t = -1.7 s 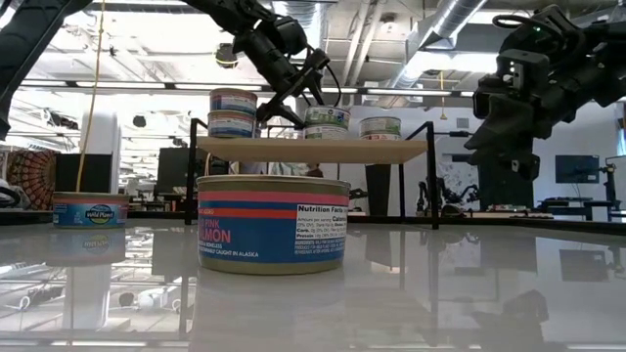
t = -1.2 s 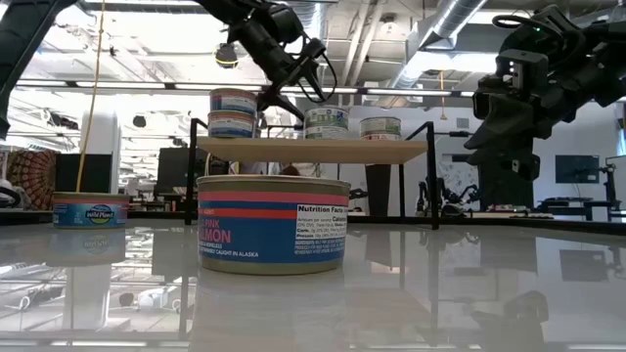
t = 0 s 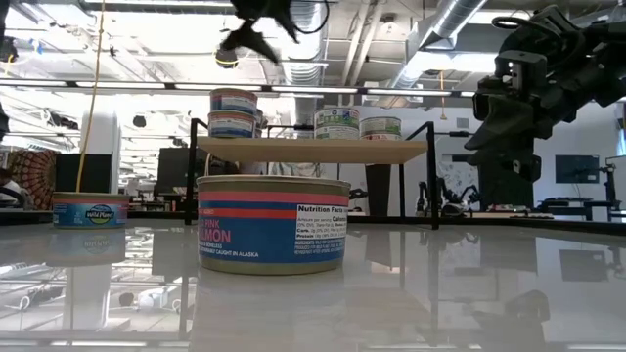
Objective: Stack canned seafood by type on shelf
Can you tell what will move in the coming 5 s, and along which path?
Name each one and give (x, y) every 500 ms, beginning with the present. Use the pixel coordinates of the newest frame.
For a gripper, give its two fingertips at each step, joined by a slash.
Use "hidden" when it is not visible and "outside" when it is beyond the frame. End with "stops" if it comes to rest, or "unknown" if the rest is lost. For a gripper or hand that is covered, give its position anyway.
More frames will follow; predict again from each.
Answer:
green and white tuna can: (336, 118) (336, 118) (336, 118) (337, 117) (338, 117) (357, 116) (381, 115) (395, 114) stops
green and white tuna can: (336, 135) (336, 135) (336, 135) (337, 134) (338, 134) (357, 133) (381, 132) (395, 132) stops
robot's left gripper: (281, 63)/(299, 45) (284, 66)/(299, 43) (231, 60)/(227, 23) (174, 36)/outside (161, 59)/(144, 19) (160, 62)/(143, 22) (161, 62)/(143, 22) (162, 62)/(145, 23) stops
robot's right gripper: (467, 150)/(469, 163) (461, 109)/(460, 119) (405, 51)/(405, 53) (328, 77)/(329, 78) (332, 117)/(333, 118) (364, 122)/(365, 122) (392, 121)/(393, 121) (392, 120)/(393, 120) (382, 89)/(383, 89) (379, 118)/(380, 118) (396, 127)/(397, 127)

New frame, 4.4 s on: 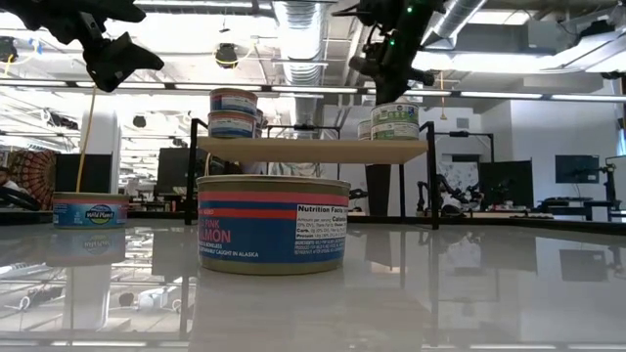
robot's left gripper: (162, 61)/(146, 21) (163, 62)/(148, 23) (164, 62)/(149, 23) (164, 62)/(149, 23) (164, 62)/(149, 23) (163, 62)/(150, 22) (161, 66)/(150, 25) (190, 27)/outside (246, 96)/(245, 34) (261, 124)/(273, 65) (213, 148)/(239, 103)
robot's right gripper: (378, 114)/(379, 115) (395, 127)/(396, 127) (397, 124)/(398, 124) (387, 101)/(388, 101) (395, 115)/(396, 115) (398, 111)/(399, 111) (411, 66)/(413, 67) (469, 68)/(470, 69) (516, 89)/(516, 93) (499, 145)/(499, 148) (379, 140)/(379, 141)

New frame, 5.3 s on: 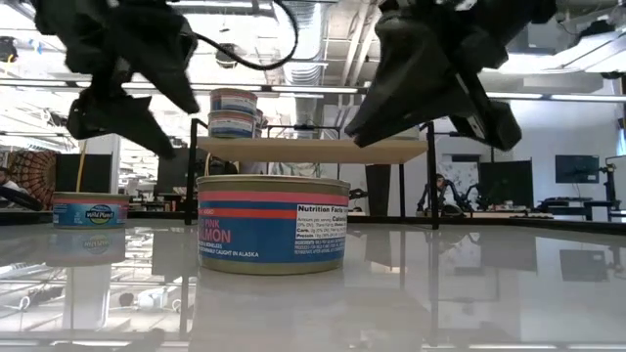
blue and pink salmon can: (273, 225) (273, 225) (273, 225) (273, 225) (273, 225) (273, 225) (270, 210) (268, 197) (270, 190) stops
robot's left gripper: (177, 153)/(198, 114) (140, 152)/(152, 112) (152, 165)/(164, 120) (173, 196)/(201, 138) (184, 222)/(223, 165) (184, 223)/(228, 167) (200, 241)/(249, 177) (197, 241)/(251, 170) (181, 214)/(250, 129) (171, 229)/(241, 150) (189, 216)/(254, 138)
robot's right gripper: (355, 136)/(362, 144) (327, 110)/(375, 161) (334, 143)/(393, 199) (337, 165)/(406, 231) (302, 160)/(362, 220) (315, 181)/(353, 218) (331, 196)/(337, 202) (339, 200)/(342, 203) (340, 201)/(343, 204) (345, 203)/(348, 206) (347, 203)/(349, 206)

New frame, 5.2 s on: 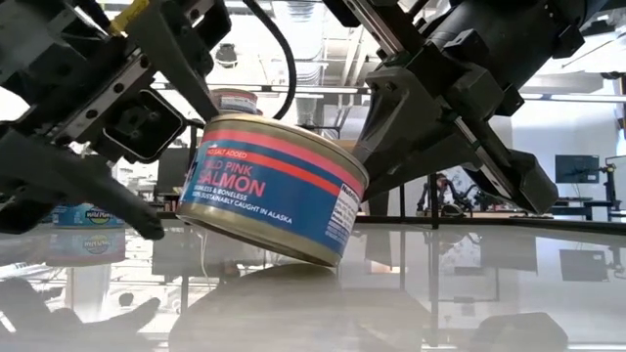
blue and pink salmon can: (272, 189) (273, 188) (276, 184) (286, 186) (324, 185) (361, 178) (398, 147) (431, 93) (381, 64) (301, 57) (310, 74)
robot's left gripper: (172, 225)/(240, 146) (180, 242)/(247, 162) (215, 248)/(283, 153) (234, 238)/(282, 171) (275, 232)/(315, 169) (314, 208)/(345, 150) (369, 177)/(385, 138) (428, 100)/(442, 68) (360, 74)/(378, 52) (278, 65)/(296, 44) (312, 88)/(316, 63)
robot's right gripper: (345, 202)/(348, 205) (344, 202)/(347, 205) (348, 202)/(351, 205) (354, 202)/(357, 205) (375, 171)/(392, 187) (516, 106)/(538, 122) (550, 144)/(561, 161) (540, 121)/(538, 139) (540, 129)/(538, 145) (545, 138)/(542, 153) (542, 139)/(538, 153)

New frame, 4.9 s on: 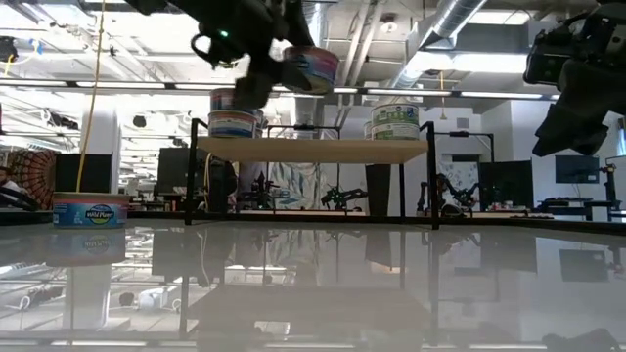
blue and pink salmon can: (310, 70) (308, 88) (307, 105) (305, 120) (304, 121) (304, 121) (306, 122) (306, 122) (301, 125) stops
robot's left gripper: (309, 82)/(314, 57) (306, 101)/(310, 77) (301, 115)/(306, 93) (293, 130)/(301, 105) (292, 133)/(298, 105) (293, 133)/(296, 106) (304, 137)/(307, 111) (304, 138)/(308, 112) (315, 136)/(319, 110) (326, 129)/(337, 99) (315, 55)/(331, 18)
robot's right gripper: (539, 139)/(535, 154) (547, 137)/(542, 152) (536, 121)/(532, 139) (524, 116)/(522, 135) (473, 65)/(472, 71) (375, 88)/(375, 88) (338, 115)/(338, 114) (315, 115)/(314, 114) (320, 108)/(320, 108) (361, 70)/(361, 70) (450, 52)/(450, 53)

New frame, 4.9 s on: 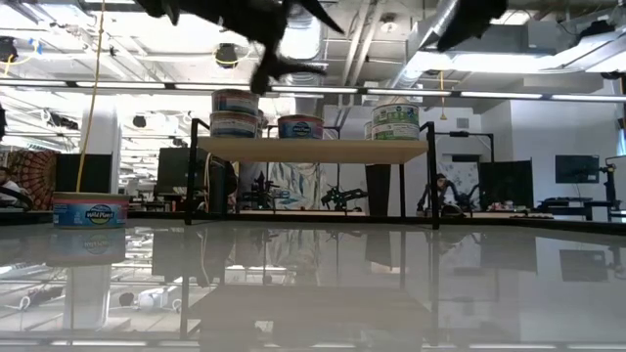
blue and pink salmon can: (90, 210) (90, 210) (90, 210) (90, 210) (95, 211) (103, 211) (112, 212) stops
blue and orange seafood can: (236, 102) (236, 102) (242, 104) (250, 107) (255, 109) stops
blue and orange seafood can: (234, 124) (234, 124) (239, 126) (247, 128) (252, 129) stops
robot's left gripper: (326, 72)/(342, 37) (230, 76)/(254, 46) (117, 120)/(147, 111) (99, 148)/(113, 149) (80, 188)/(87, 189) (56, 197)/(64, 189) (96, 177)/(109, 147) (190, 95)/(205, 42) (103, 118)/(123, 94) (64, 120)/(78, 103) (50, 114)/(62, 95)
robot's right gripper: (438, 52)/(438, 53) (492, 89)/(491, 90) (429, 67)/(428, 69) (352, 68)/(353, 71) (315, 76)/(316, 78) (311, 76)/(312, 79) (317, 70)/(317, 73) (345, 59)/(345, 62) (322, 28)/(322, 29) (284, 88)/(284, 88) (277, 115)/(278, 115)

